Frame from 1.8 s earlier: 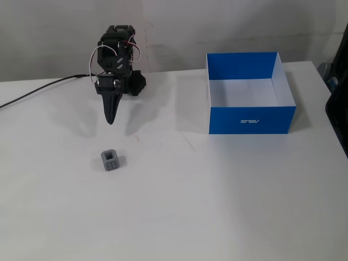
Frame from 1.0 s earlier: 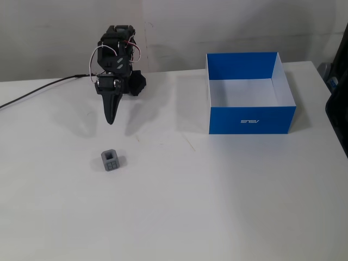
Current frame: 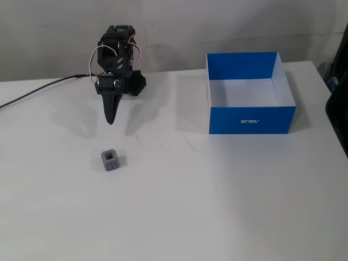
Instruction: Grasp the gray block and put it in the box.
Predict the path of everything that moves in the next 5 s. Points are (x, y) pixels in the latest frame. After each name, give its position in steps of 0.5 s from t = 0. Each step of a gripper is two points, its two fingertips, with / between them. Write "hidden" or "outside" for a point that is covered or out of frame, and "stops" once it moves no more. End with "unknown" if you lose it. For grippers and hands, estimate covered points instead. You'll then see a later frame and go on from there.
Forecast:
black robot gripper: (111, 123)/(110, 124) (112, 123)/(112, 124) (116, 123)/(116, 124) (117, 123)/(117, 124) (113, 121)/(113, 123) (106, 120)/(105, 127) (102, 125)/(100, 137) (105, 134)/(103, 147) (108, 141)/(107, 154) (109, 146)/(108, 160) (110, 151)/(110, 166)

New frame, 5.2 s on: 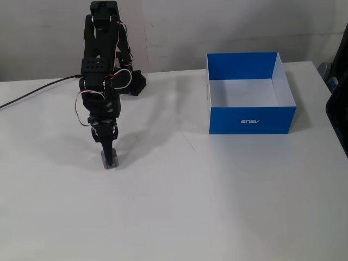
gray hollow block: (109, 158) (108, 158) (114, 153) (164, 125) (213, 96) (239, 84) (242, 98) (243, 103) stops
black robot gripper: (110, 154)/(110, 165) (109, 154)/(108, 164) (114, 149)/(114, 158) (160, 121)/(168, 128) (205, 93)/(221, 98) (231, 83)/(248, 84) (234, 90)/(257, 90) (237, 88)/(248, 88) (210, 90)/(213, 90) (146, 94)/(147, 95) (116, 101)/(116, 103)

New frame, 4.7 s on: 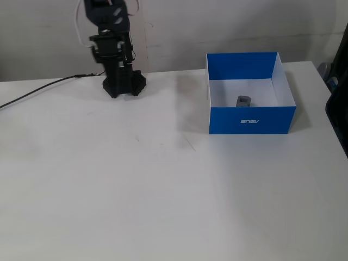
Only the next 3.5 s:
black robot gripper: (116, 95)/(116, 96) (116, 106)/(116, 108) (115, 117)/(115, 119) (115, 122)/(115, 124) stops

